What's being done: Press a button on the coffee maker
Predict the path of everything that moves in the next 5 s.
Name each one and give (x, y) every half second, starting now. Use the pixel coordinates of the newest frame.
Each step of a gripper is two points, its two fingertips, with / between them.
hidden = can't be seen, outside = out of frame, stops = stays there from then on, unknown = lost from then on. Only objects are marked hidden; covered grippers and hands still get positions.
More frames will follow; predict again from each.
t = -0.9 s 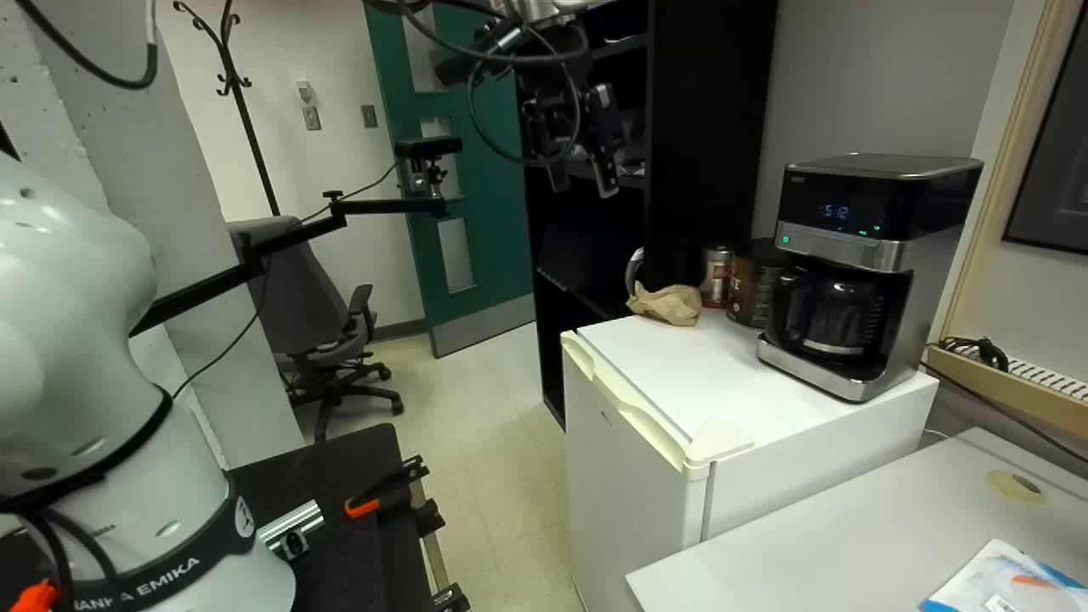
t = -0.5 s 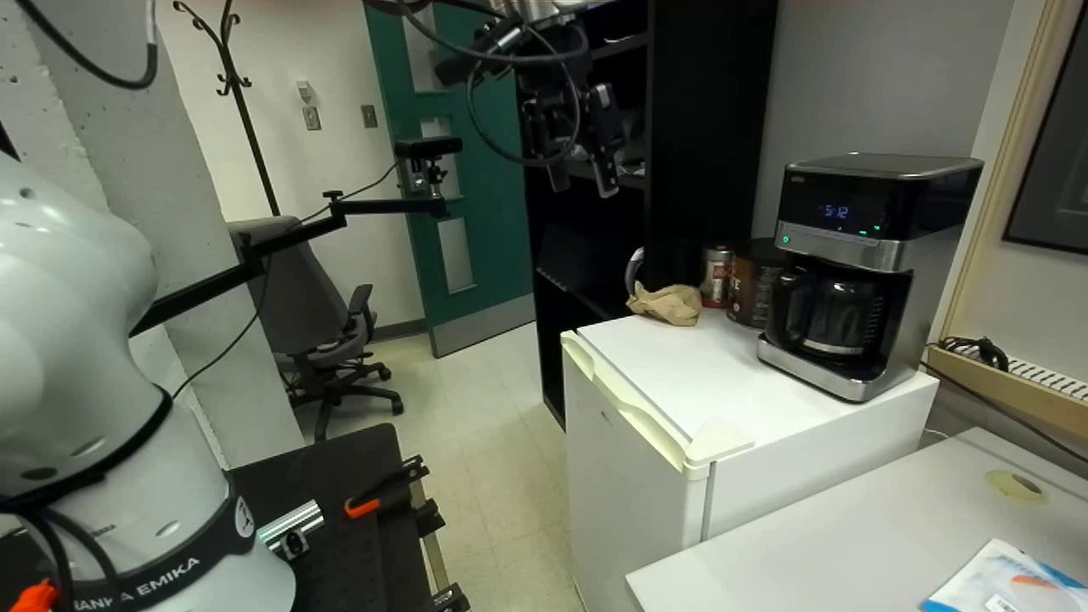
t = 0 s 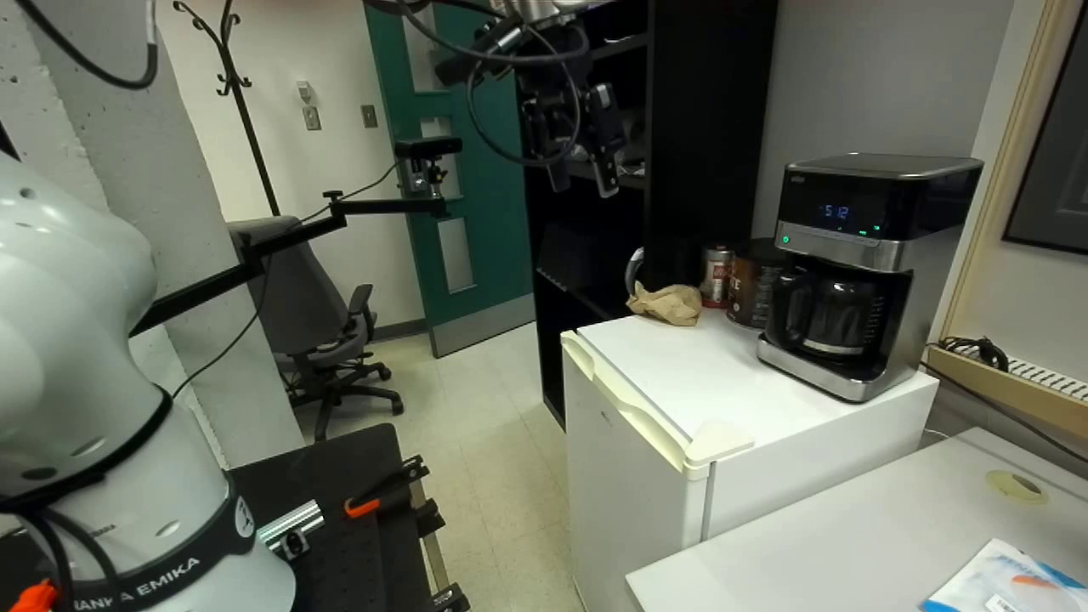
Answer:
gripper: (613, 194)/(569, 190) (655, 195)/(604, 201) (744, 198)/(690, 221) (793, 213)/(776, 223) (827, 221)/(826, 222) (851, 235)/(850, 236) (866, 242)/(865, 243) (874, 244)/(873, 245) (872, 246)/(872, 247) stops

